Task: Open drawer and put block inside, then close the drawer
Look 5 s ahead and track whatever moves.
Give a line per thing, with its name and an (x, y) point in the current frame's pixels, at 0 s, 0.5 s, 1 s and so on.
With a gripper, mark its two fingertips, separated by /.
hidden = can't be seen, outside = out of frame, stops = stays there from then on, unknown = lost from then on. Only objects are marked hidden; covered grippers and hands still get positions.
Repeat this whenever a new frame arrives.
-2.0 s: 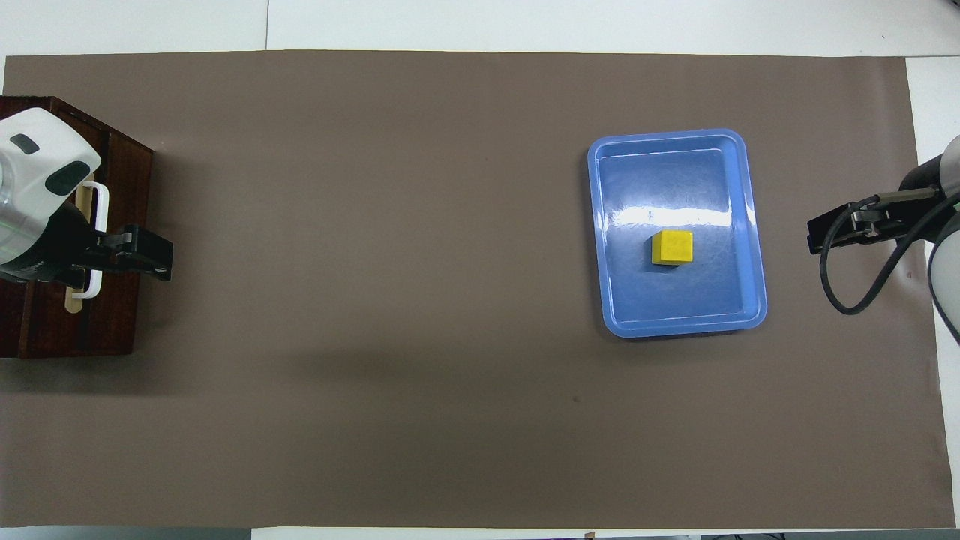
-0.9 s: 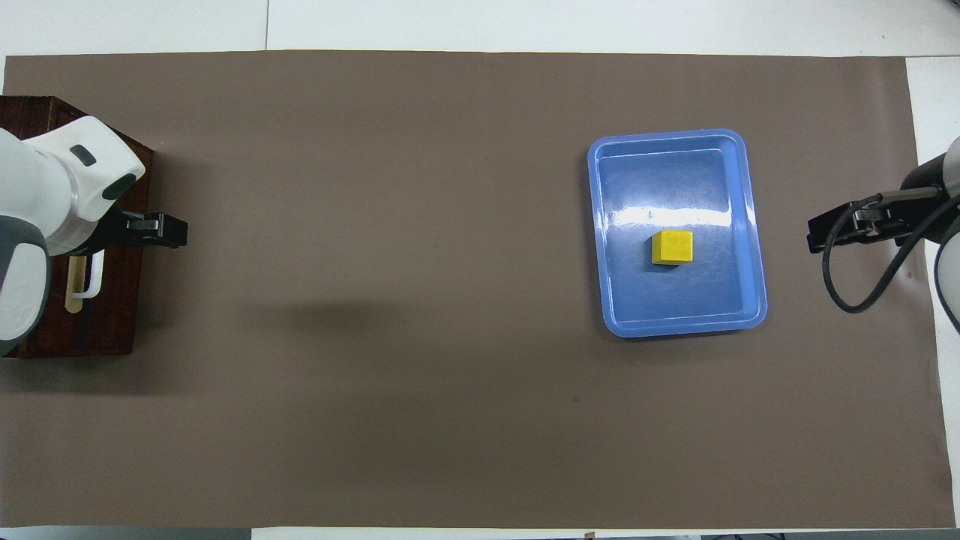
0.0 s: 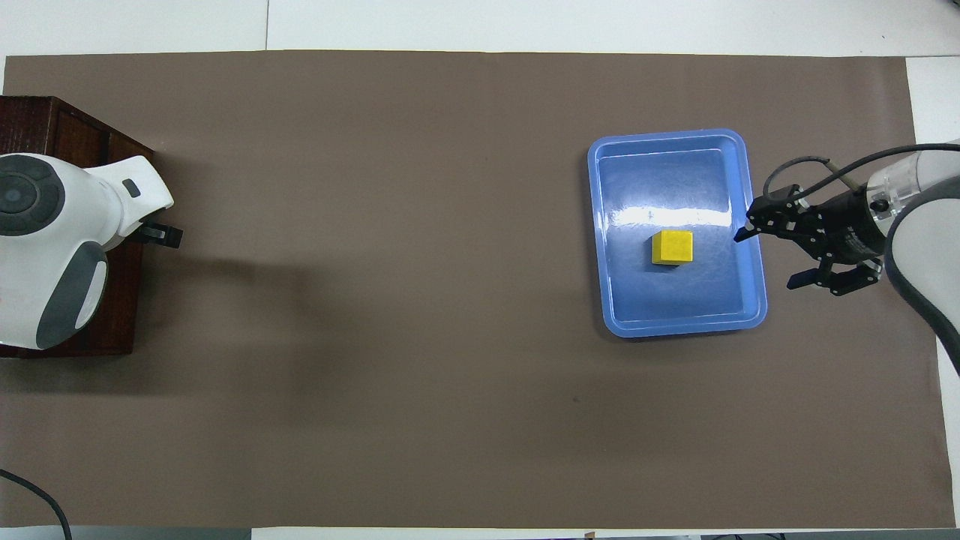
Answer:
yellow block: (672, 247) (672, 247) (672, 247) (672, 247) (672, 247) (672, 247) (651, 235) (590, 199) (520, 186) (478, 187) (473, 187)
wooden drawer with white handle: (33, 235) (61, 231) (122, 228) stops
robot's left gripper: (158, 230)/(91, 214) (208, 223)/(143, 214) (291, 232)/(228, 229) (289, 219)/(221, 225) (330, 211)/(279, 263) (349, 219)/(335, 286) (365, 218)/(366, 282) (369, 213)/(372, 276) (384, 200)/(389, 264) (408, 178)/(420, 243) (440, 155)/(455, 221)
robot's right gripper: (786, 279)/(738, 236) (718, 265)/(698, 210) (692, 269)/(678, 217) (688, 269)/(675, 217) (686, 270)/(674, 219) (675, 262)/(667, 231) (676, 255)/(669, 225) (616, 197)/(610, 161) (521, 202)/(517, 164) (475, 207)/(474, 168) (474, 207)/(473, 169)

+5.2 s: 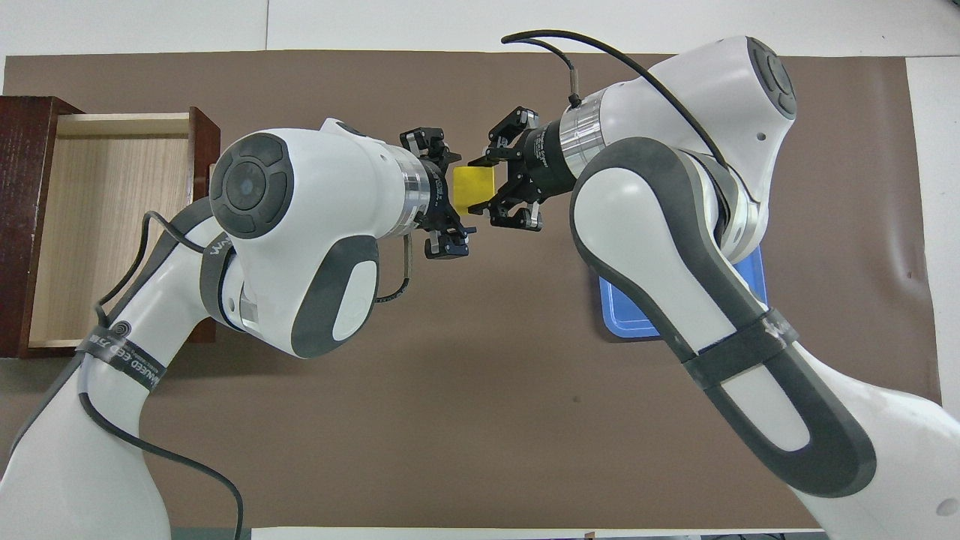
yellow block: (473, 187) (477, 185) (478, 185) (478, 187) (435, 185) (282, 178) (144, 199) (132, 247) (147, 270) hidden hidden
robot's left gripper: (452, 157)/(467, 223) (455, 155)/(470, 221) (470, 165)/(482, 215) (472, 169)/(480, 210) (454, 179)/(461, 218) (248, 145)/(256, 191) (146, 183)/(152, 225) (134, 233)/(139, 271) (123, 213)/(131, 276) (243, 204)/(228, 268) (198, 201)/(187, 262)
robot's right gripper: (474, 207)/(473, 169) (477, 205)/(477, 167) (478, 206)/(477, 168) (478, 208)/(477, 170) (484, 212)/(485, 148) (502, 200)/(505, 134) (617, 195)/(607, 127) (734, 226)/(687, 172) (856, 228)/(784, 210) (923, 235)/(844, 245) (918, 237)/(843, 249)

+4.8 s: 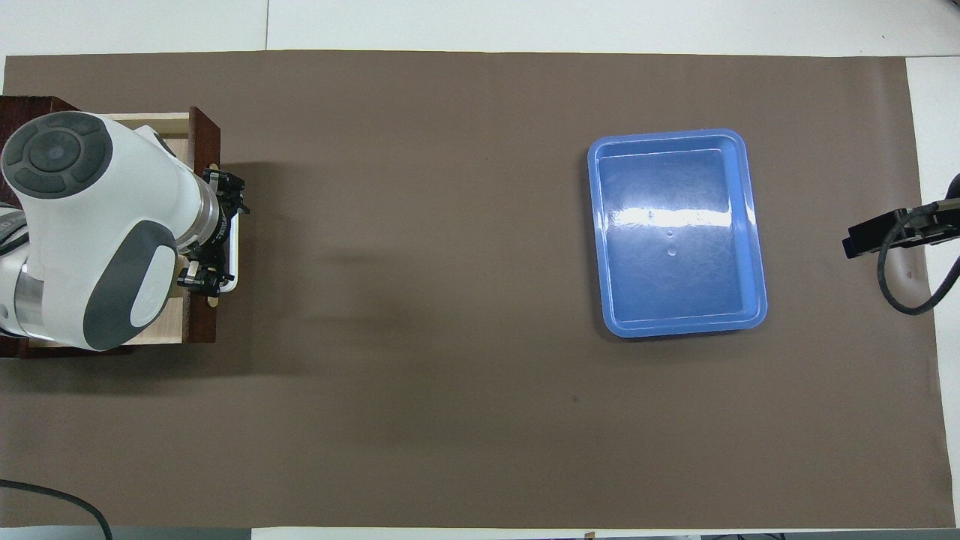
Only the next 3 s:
wooden drawer with white handle: (123, 228) (106, 234) (54, 234) (40, 235) stops
robot's left gripper: (227, 205)/(215, 266) (173, 199)/(161, 261) (68, 199)/(50, 260) (120, 187)/(93, 247) (168, 230)/(94, 259) (180, 257)/(104, 268) (176, 269)/(94, 277)

